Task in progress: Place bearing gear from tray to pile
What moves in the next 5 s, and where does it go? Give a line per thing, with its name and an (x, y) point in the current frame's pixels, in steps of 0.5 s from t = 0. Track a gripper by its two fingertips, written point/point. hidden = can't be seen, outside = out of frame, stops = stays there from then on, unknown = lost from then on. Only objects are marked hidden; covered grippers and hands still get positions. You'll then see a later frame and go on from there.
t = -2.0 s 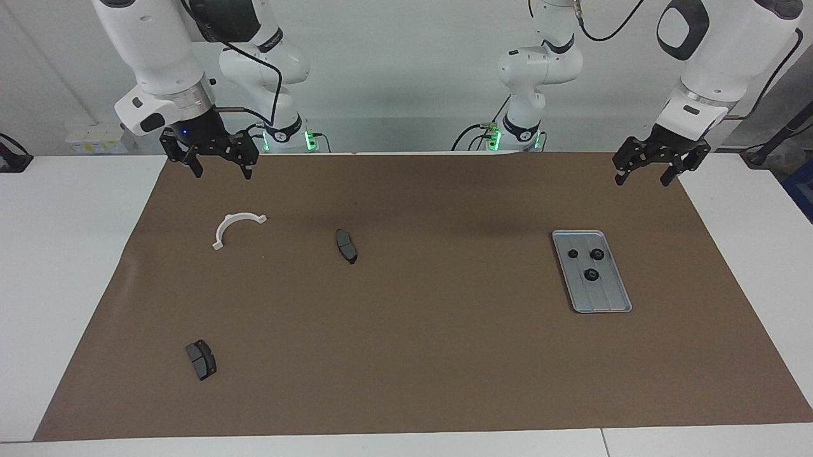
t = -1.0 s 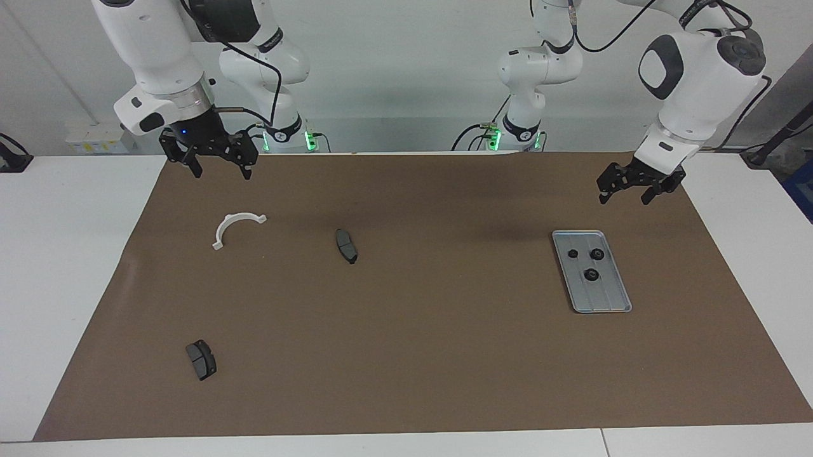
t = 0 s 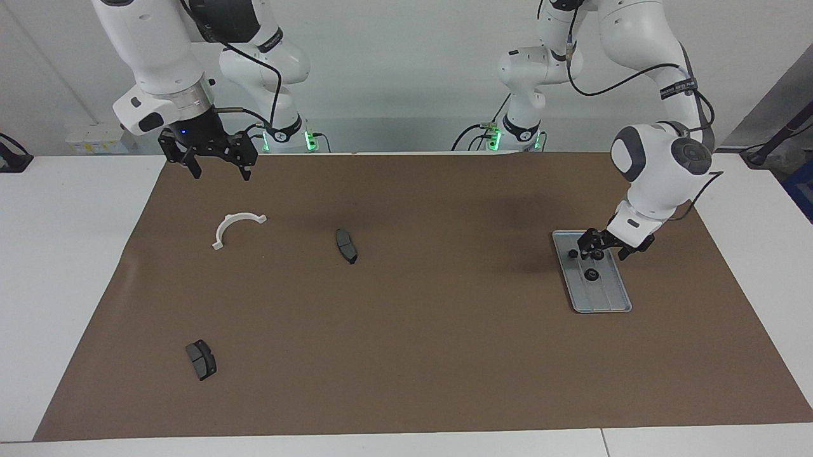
black bearing gear: (591, 274) (591, 274) (591, 274) (591, 274) (591, 274) (584, 279) (517, 275) (459, 266) (431, 261) (424, 260) (423, 261)
robot's left gripper: (583, 270)/(617, 269) (584, 277)/(616, 276) (588, 278)/(606, 277) (589, 278)/(602, 277) (590, 279)/(602, 278) (581, 284)/(594, 282) (510, 279)/(522, 276) (451, 270)/(462, 266) (422, 261)/(434, 258) (416, 263)/(447, 255) (472, 274)/(504, 264)
robot's right gripper: (200, 175)/(245, 177) (200, 175)/(245, 177) (200, 175)/(245, 177) (200, 175)/(245, 177) (200, 175)/(245, 177) (200, 175)/(245, 177) (196, 175)/(241, 178) (196, 176)/(242, 179) (207, 190)/(251, 192) (260, 213)/(302, 214) (327, 240)/(366, 241)

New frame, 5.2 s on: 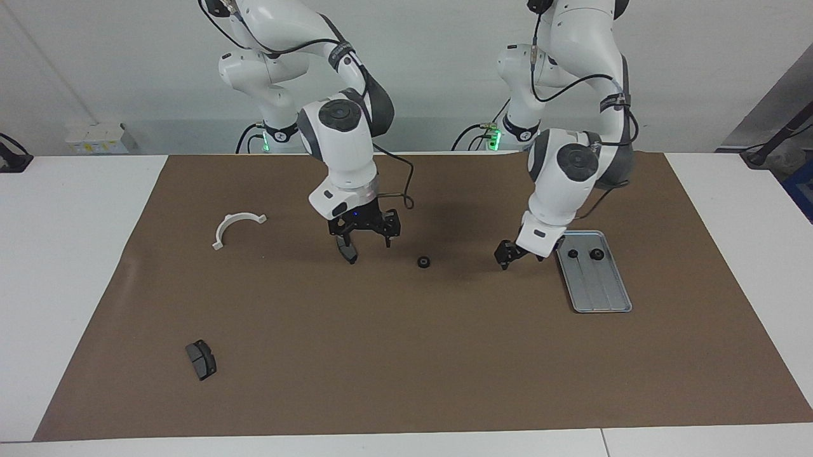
black bearing gear: (423, 261) (423, 261) (423, 261) (423, 261) (423, 261) (415, 267) (363, 284) (295, 296) (256, 295) (248, 293) (248, 293)
small black bearing gear: (573, 254) (573, 254) (573, 254) (573, 254) (573, 254) (573, 254) (573, 254) (574, 256) (580, 260) (552, 264) (486, 266)
robot's left gripper: (503, 269)/(536, 260) (557, 256)/(588, 252) (565, 255)/(594, 252) (563, 255)/(586, 253) (565, 259)/(587, 256) (567, 261)/(586, 259) (571, 262)/(584, 260) (574, 262)/(580, 261) (581, 264)/(587, 264) (555, 268)/(561, 266) (486, 271)/(492, 269)
robot's right gripper: (349, 244)/(386, 245) (386, 256)/(421, 257) (399, 269)/(433, 270) (405, 265)/(437, 266) (414, 266)/(432, 266) (415, 267)/(427, 268) (361, 289)/(374, 290) (284, 300)/(298, 301) (241, 296)/(254, 297) (229, 296)/(263, 297) (235, 288)/(273, 291)

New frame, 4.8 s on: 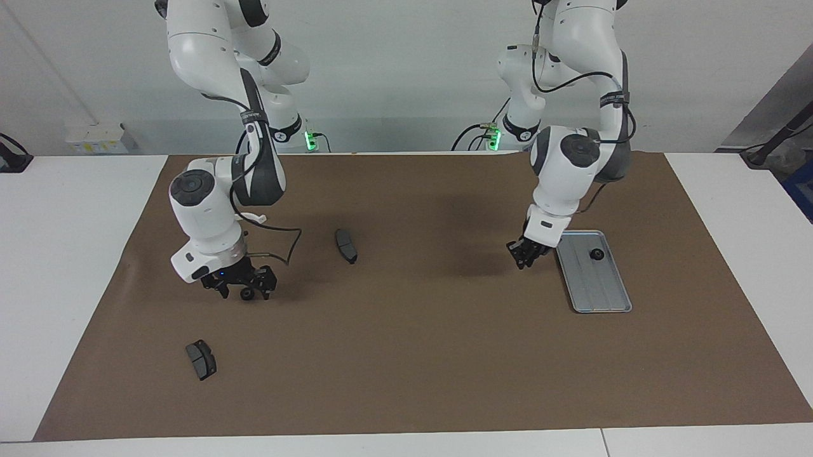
small black bearing gear: (522, 265) (443, 267) (427, 268) stops
black bearing gear: (597, 254) (597, 254) (597, 254) (597, 254) (597, 254) (597, 254) (597, 254) (597, 254) (595, 255) (584, 257) (580, 259)
robot's left gripper: (520, 268)/(526, 266) (445, 271)/(451, 269) (411, 265)/(435, 259) (445, 277)/(470, 267) (528, 274)/(554, 265) (581, 259)/(605, 255) (586, 251)/(609, 248) (582, 254)/(604, 250) (585, 256)/(604, 253) (580, 262)/(598, 258) (579, 263)/(591, 260)
robot's right gripper: (227, 295)/(265, 296) (240, 271)/(279, 274) (239, 228)/(280, 232) (249, 217)/(291, 219) (324, 230)/(363, 232) (371, 247)/(408, 250) (401, 261)/(436, 263) (417, 265)/(443, 266) (414, 273)/(436, 273) (420, 272)/(434, 272) (423, 274)/(432, 274)

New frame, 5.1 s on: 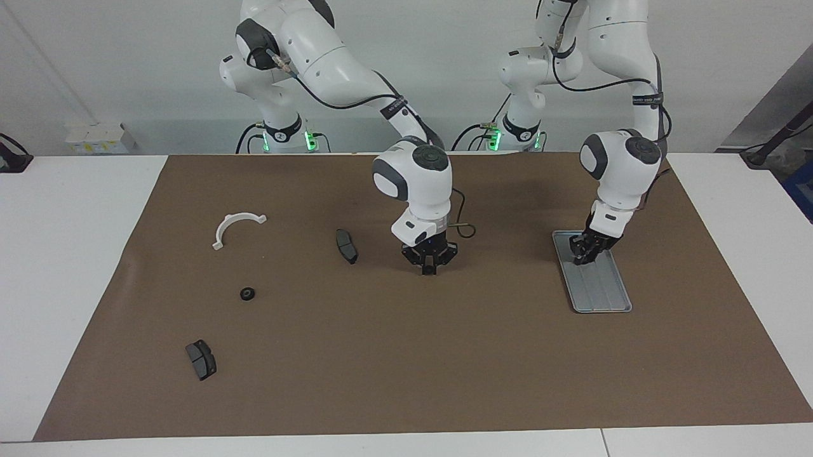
small black bearing gear: (429, 270) (350, 311) (304, 331) (294, 334) stops
black bearing gear: (579, 259) (575, 261) (536, 260) (467, 260) (430, 262) stops
robot's left gripper: (579, 263)/(591, 261) (580, 266)/(591, 263) (541, 268)/(552, 264) (461, 263)/(471, 257) (422, 266)/(434, 261) (435, 274)/(457, 264) (541, 257)/(571, 245) (611, 240)/(649, 234) (606, 237)/(646, 233) (614, 226)/(656, 222) (617, 214)/(660, 210)
robot's right gripper: (421, 276)/(430, 276) (344, 316)/(354, 317) (293, 332)/(302, 334) (280, 331)/(303, 335) (267, 304)/(305, 312) (299, 266)/(339, 271) (349, 247)/(388, 248) (388, 243)/(425, 242) (405, 260)/(439, 259) (416, 266)/(444, 265) (417, 265)/(442, 264)

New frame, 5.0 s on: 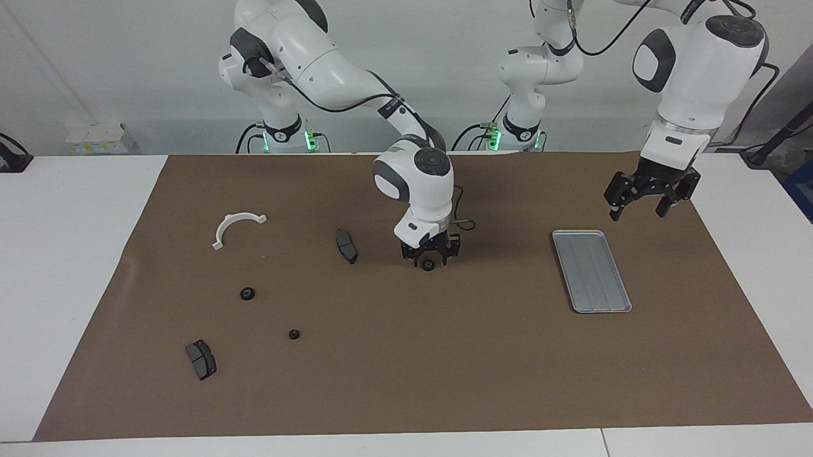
black bearing gear: (428, 265) (428, 265) (423, 270) (367, 277) (302, 269) (290, 270) stops
robot's left gripper: (617, 215)/(660, 211) (614, 212)/(657, 208) (611, 212)/(654, 208) (606, 210)/(649, 207) (603, 208)/(646, 205) (603, 207)/(646, 204) (609, 207)/(651, 203) (606, 206)/(649, 203) (605, 203)/(645, 201) (607, 202)/(646, 200) (616, 203)/(656, 199)
robot's right gripper: (417, 265)/(442, 264) (422, 266)/(435, 266) (404, 276)/(417, 277) (332, 275)/(346, 276) (291, 269)/(304, 268) (280, 268)/(298, 267) (257, 273)/(295, 270) (215, 250)/(259, 251) (182, 208)/(227, 214) (180, 178)/(224, 183) (182, 171)/(226, 176)

